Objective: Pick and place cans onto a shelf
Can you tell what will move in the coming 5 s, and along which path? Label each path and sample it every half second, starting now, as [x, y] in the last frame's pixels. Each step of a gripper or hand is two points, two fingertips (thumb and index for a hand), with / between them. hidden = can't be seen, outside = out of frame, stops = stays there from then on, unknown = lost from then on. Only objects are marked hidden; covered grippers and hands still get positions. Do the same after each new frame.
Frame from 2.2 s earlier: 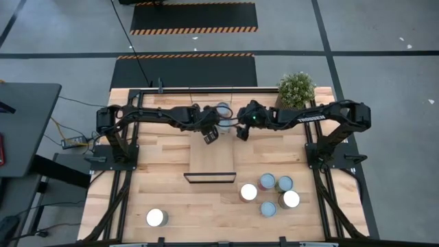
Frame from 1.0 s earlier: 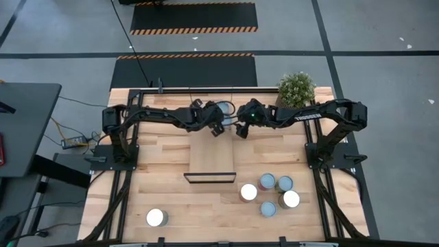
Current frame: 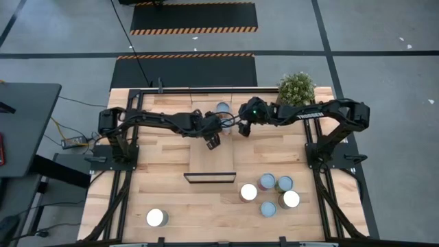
robot's left gripper: [210, 128]/[213, 132] [215, 131]/[217, 135] [211, 127]/[214, 132] [207, 133]/[209, 138] [204, 133]/[207, 137] [209, 137]/[215, 142] [217, 140]/[222, 145] [214, 150]/[217, 155] [212, 150]/[216, 156] [212, 145]/[216, 152] [211, 146]/[215, 152]
robot's right gripper: [235, 124]/[240, 111] [230, 132]/[235, 118] [234, 130]/[239, 117] [245, 137]/[250, 124] [253, 148]/[256, 134] [263, 172]/[264, 157] [269, 183]/[269, 165] [279, 184]/[286, 170] [282, 190]/[295, 181] [282, 195]/[296, 186] [285, 202]/[298, 193]

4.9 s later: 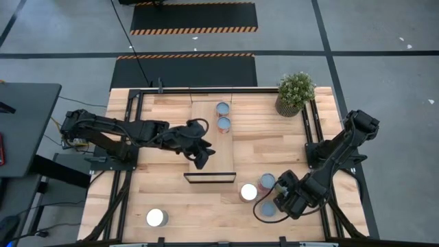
tall can with white lid: [289, 200] [289, 200] [289, 200] [288, 190] [278, 159] [254, 119] [230, 105] [206, 105] [202, 110] stops
robot's left gripper: [211, 146]/[215, 152] [211, 146]/[215, 152] [211, 146]/[214, 152] [211, 146]/[214, 152] [206, 129]/[211, 135] [201, 110]/[206, 116] [185, 106]/[190, 112] [172, 104]/[176, 109] stops
robot's right gripper: [283, 201]/[297, 192] [285, 206]/[299, 197] [286, 207]/[298, 198] [297, 190]/[310, 181] [279, 157]/[289, 147] [254, 119]/[262, 107] [226, 105]/[231, 92] [204, 107]/[209, 94] [205, 116]/[208, 103] stops

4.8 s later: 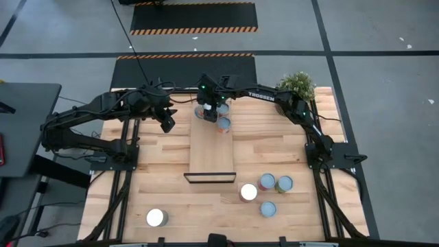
human hand: outside outside [228, 246]/[231, 237] [235, 246]/[238, 238] [236, 246]/[240, 239] [239, 246]/[244, 236] [238, 245]/[241, 233] [236, 246]/[239, 236] [230, 246]/[234, 237] [234, 246]/[237, 238] [237, 246]/[241, 239]
robot's left gripper: [174, 105]/[177, 110] [173, 105]/[177, 110] [173, 105]/[177, 110] [176, 107]/[180, 113] [180, 118]/[183, 123] [188, 110]/[192, 113] [194, 103]/[198, 106] [193, 101]/[198, 103] [193, 100]/[198, 102] [200, 108]/[204, 111] [194, 108]/[198, 112]
robot's right gripper: [205, 114]/[207, 102] [205, 114]/[208, 99] [206, 111]/[210, 96] [212, 110]/[215, 96] [213, 104]/[217, 90] [215, 109]/[218, 95] [216, 107]/[218, 93] [218, 114]/[218, 100] [213, 115]/[212, 101] [212, 113]/[211, 99] [211, 111]/[212, 97]

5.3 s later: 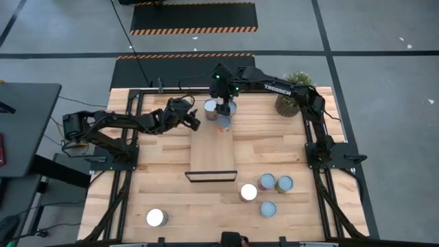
human hand: [239, 246]/[243, 240] [243, 245]/[247, 233] [238, 244]/[242, 231] [235, 244]/[239, 230] [236, 245]/[241, 233] [237, 246]/[241, 235] [234, 246]/[238, 236] [235, 246]/[239, 237] [237, 246]/[241, 239] [235, 246]/[239, 240] [233, 246]/[237, 241]
robot's right gripper: [215, 110]/[217, 96] [220, 108]/[222, 93] [215, 106]/[217, 91] [212, 103]/[215, 88] [213, 102]/[216, 87] [213, 102]/[216, 86] [212, 99]/[214, 83] [210, 109]/[212, 92] [213, 106]/[216, 90] [212, 101]/[215, 86] [210, 108]/[212, 92]

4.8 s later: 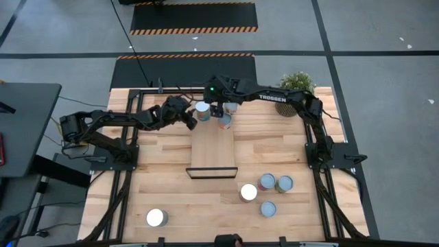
robot's left gripper: [191, 106]/[195, 110] [189, 103]/[193, 107] [197, 117]/[199, 122] [190, 102]/[194, 105] [194, 109]/[197, 113] [196, 112]/[199, 116] [193, 104]/[197, 108] [195, 110]/[198, 114] [197, 114]/[200, 119] [196, 112]/[199, 116] [195, 111]/[199, 115]
robot's right gripper: [210, 106]/[213, 90] [214, 109]/[216, 93] [216, 110]/[218, 94] [208, 108]/[210, 92] [211, 98]/[215, 82] [212, 103]/[215, 88] [210, 111]/[213, 96] [213, 116]/[215, 100] [205, 113]/[205, 97] [206, 110]/[206, 93] [219, 107]/[223, 92]

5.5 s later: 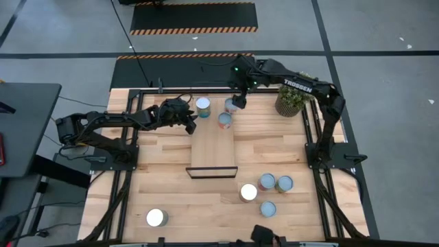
human hand: [269, 246]/[274, 239] [272, 245]/[279, 233] [265, 245]/[272, 231] [268, 246]/[274, 235] [268, 246]/[273, 240] outside outside outside outside outside outside
robot's left gripper: [194, 113]/[198, 116] [194, 113]/[198, 116] [193, 111]/[197, 114] [192, 112]/[196, 114] [194, 116]/[199, 118] [200, 116]/[204, 119] [200, 114]/[204, 116] [200, 115]/[204, 117] [197, 120]/[201, 123] [192, 137]/[194, 141] [182, 178]/[182, 182]
robot's right gripper: [233, 101]/[238, 87] [242, 106]/[247, 92] [233, 102]/[237, 88] [236, 109]/[241, 95] [236, 111]/[241, 98] [233, 114]/[238, 100] [233, 117]/[237, 102] [231, 116]/[236, 102] [235, 117]/[240, 103] [230, 124]/[239, 111] [230, 145]/[238, 130]

